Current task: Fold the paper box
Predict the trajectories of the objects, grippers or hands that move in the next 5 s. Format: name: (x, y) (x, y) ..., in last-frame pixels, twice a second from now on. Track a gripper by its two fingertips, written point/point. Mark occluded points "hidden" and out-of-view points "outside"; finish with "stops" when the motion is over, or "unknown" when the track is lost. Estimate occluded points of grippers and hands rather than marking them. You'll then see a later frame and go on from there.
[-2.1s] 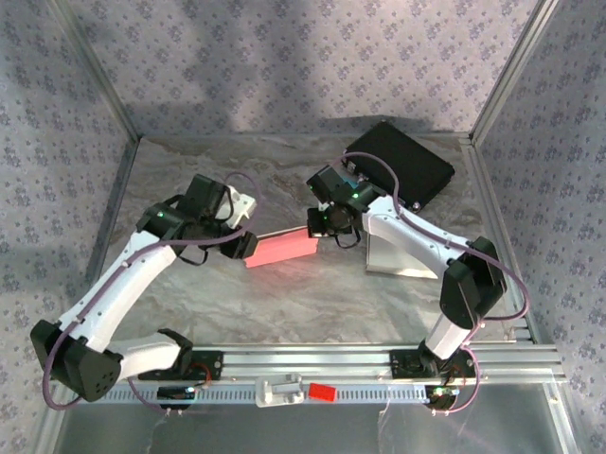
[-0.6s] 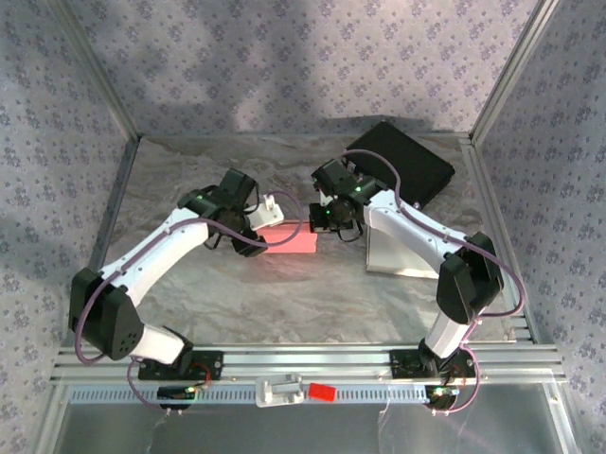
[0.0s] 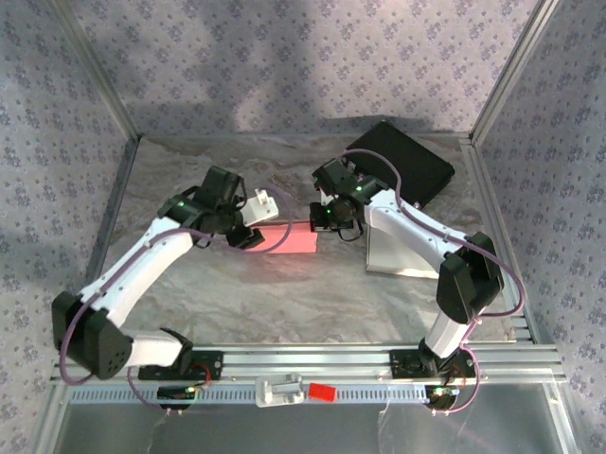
robot's left gripper: (253, 216)/(261, 235) (251, 218)/(260, 239) (258, 225)/(263, 237) (260, 227)/(265, 238) stops
robot's right gripper: (317, 227)/(317, 227) (317, 227)/(317, 227) (318, 226)/(318, 226) (318, 225)/(318, 225) (316, 224)/(324, 225) (323, 213)/(334, 218) (317, 204)/(332, 227) (311, 224)/(327, 244) (311, 228)/(322, 245) (311, 227)/(319, 240) (312, 226)/(321, 239)

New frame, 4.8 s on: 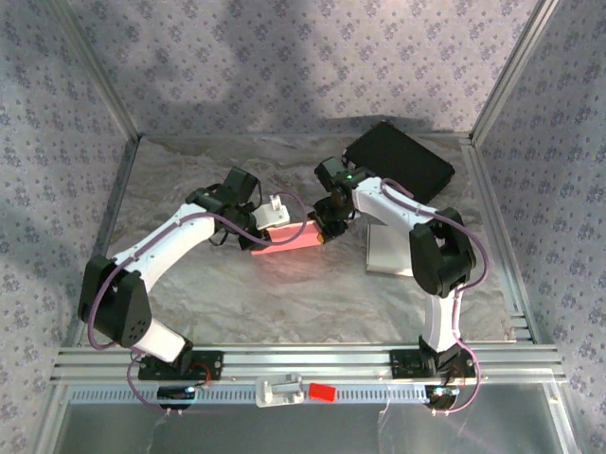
robot's left gripper: (265, 230)/(269, 241) (263, 228)/(267, 237) (262, 228)/(267, 237) (264, 227)/(268, 237) (265, 227)/(269, 236) (266, 229)/(270, 237) (266, 231)/(270, 239) (266, 231)/(270, 239) (266, 229)/(273, 244) (242, 224)/(259, 223) (241, 247)/(251, 237)
robot's right gripper: (313, 229)/(320, 239) (311, 217)/(325, 238) (309, 202)/(322, 222) (327, 204)/(341, 215) (317, 204)/(324, 202) (323, 225)/(337, 222) (323, 217)/(350, 234) (308, 212)/(319, 236) (308, 214)/(310, 223) (314, 180)/(326, 191) (303, 208)/(318, 214)

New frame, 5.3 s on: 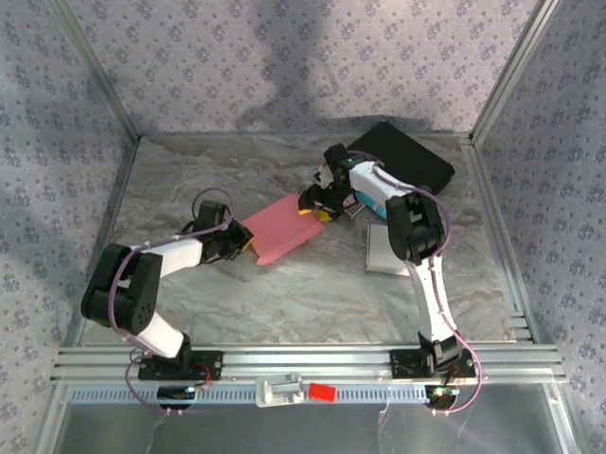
pink paper box: (281, 228) (272, 219) (269, 216) (271, 218) (274, 219) (284, 228) (296, 243) (298, 246) (295, 252) (290, 257) (290, 255)
robot's left gripper: (249, 241)/(251, 238) (241, 235)/(241, 235) (238, 237)/(238, 237) (239, 238)/(239, 238) (240, 237)/(240, 237) (242, 209)/(252, 206) (287, 237)/(294, 259) (285, 242)/(287, 254) (283, 250)/(284, 258) stops
robot's right gripper: (301, 213)/(316, 219) (305, 221)/(322, 228) (305, 194)/(320, 206) (297, 192)/(313, 204) (287, 199)/(295, 207) (306, 208)/(310, 215) (321, 232)/(325, 241) (321, 237)/(325, 246) (331, 209)/(345, 231) (338, 232)/(348, 231) (328, 234)/(336, 231)

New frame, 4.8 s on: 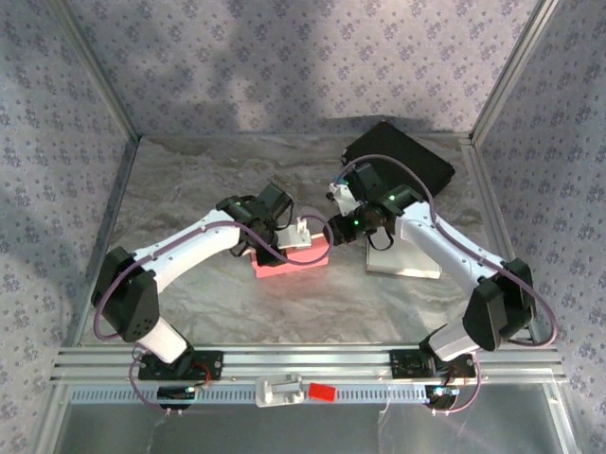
robot's left gripper: (280, 252)/(282, 260) (280, 251)/(282, 259) (281, 250)/(283, 258) (281, 249)/(283, 258) (280, 247)/(283, 257) (276, 240)/(283, 255) (269, 224)/(281, 239) (229, 234)/(242, 240) (234, 245)/(243, 249) (239, 246)/(245, 249) (244, 248)/(244, 249)
robot's right gripper: (328, 236)/(340, 231) (328, 236)/(334, 232) (331, 235)/(331, 235) (330, 235)/(330, 235) (329, 234)/(329, 234) stops

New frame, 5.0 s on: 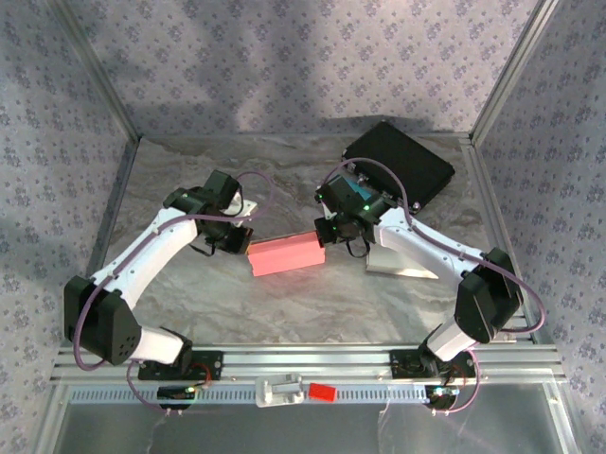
pink paper box: (286, 253) (287, 254) (288, 255) (289, 257) (290, 259) (291, 260) (292, 261) (293, 261) (295, 262) (299, 260) (302, 258)
robot's left gripper: (244, 248)/(244, 249) (246, 250)/(246, 250) (248, 253)/(248, 253) (250, 254)/(250, 254) (251, 259)/(252, 259) (253, 263)/(254, 263) (255, 266)/(255, 266) (257, 267)/(257, 267) (258, 269)/(258, 269) (262, 264)/(262, 264) (263, 264)/(263, 264)
robot's right gripper: (324, 234)/(324, 234) (324, 234)/(325, 234) (324, 233)/(324, 233) (324, 233)/(325, 233) (324, 233)/(324, 233) (324, 232)/(325, 232) (325, 233)/(325, 233) (326, 232)/(326, 232) (327, 234)/(327, 234) (326, 250)/(342, 251) (338, 226)/(354, 246)

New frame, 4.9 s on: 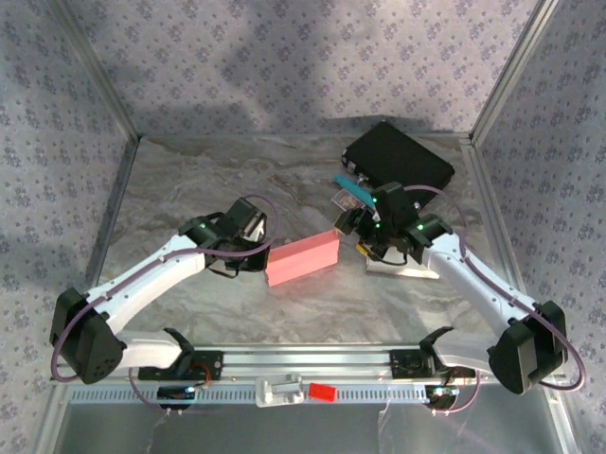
robot's left gripper: (263, 264)/(263, 264) (264, 264)/(264, 264) (257, 264)/(267, 263) (253, 260)/(260, 249) (262, 262)/(269, 250) (264, 260)/(267, 254) (265, 261)/(267, 256) (263, 264)/(268, 257) (261, 269)/(267, 261) stops
robot's right gripper: (338, 228)/(356, 246) (334, 230)/(343, 247) (333, 232)/(340, 243) stops

